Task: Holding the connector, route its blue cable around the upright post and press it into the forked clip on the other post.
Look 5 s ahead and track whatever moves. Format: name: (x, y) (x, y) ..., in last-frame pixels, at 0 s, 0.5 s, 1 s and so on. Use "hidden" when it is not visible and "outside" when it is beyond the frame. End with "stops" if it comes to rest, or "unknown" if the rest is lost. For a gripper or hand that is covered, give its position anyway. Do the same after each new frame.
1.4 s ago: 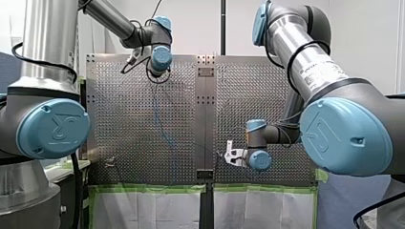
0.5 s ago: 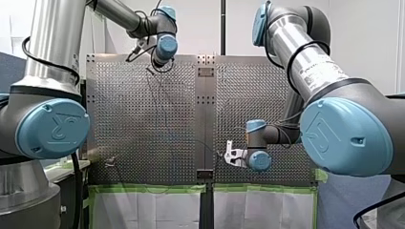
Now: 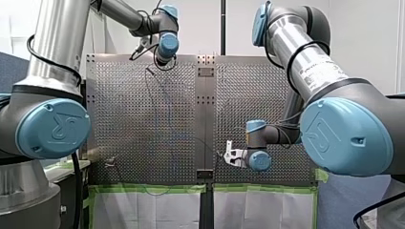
robot's left gripper: (162, 61) (164, 59) (166, 60) (165, 69) (164, 82) (163, 87) (165, 95) (166, 108) (167, 122) (167, 123) (166, 132)

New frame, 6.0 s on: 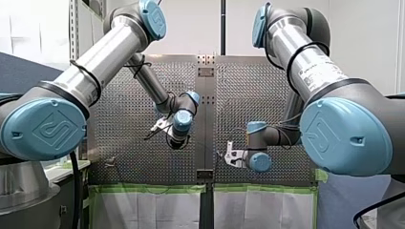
robot's left gripper: (177, 145) (189, 143) (194, 150) (195, 150) (194, 147) (199, 145) (200, 150) (198, 154) (200, 153) stops
robot's right gripper: (243, 157) (241, 155) (238, 154) (235, 154) (234, 154) (234, 155) (237, 155) stops

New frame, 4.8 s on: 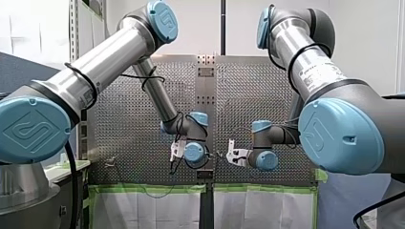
robot's left gripper: (202, 151) (202, 151) (203, 151) (207, 154) (208, 157) (206, 156) (207, 156) (208, 156) (208, 161) stops
robot's right gripper: (239, 156) (240, 156) (242, 155) (245, 154) (250, 154) (252, 153) (254, 152) (257, 151) (257, 152) (256, 153) (257, 156)

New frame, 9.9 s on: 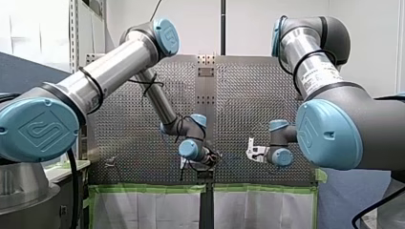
robot's left gripper: (215, 160) (217, 159) (217, 160) (217, 158) (213, 146) (205, 137) (201, 126) (195, 120) (187, 117) (179, 118) (174, 134)

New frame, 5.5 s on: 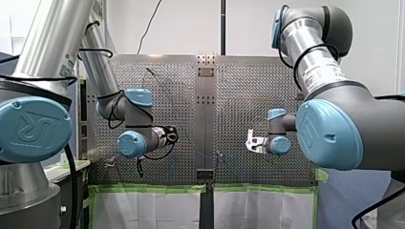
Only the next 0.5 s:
robot's right gripper: (262, 146) (261, 133)

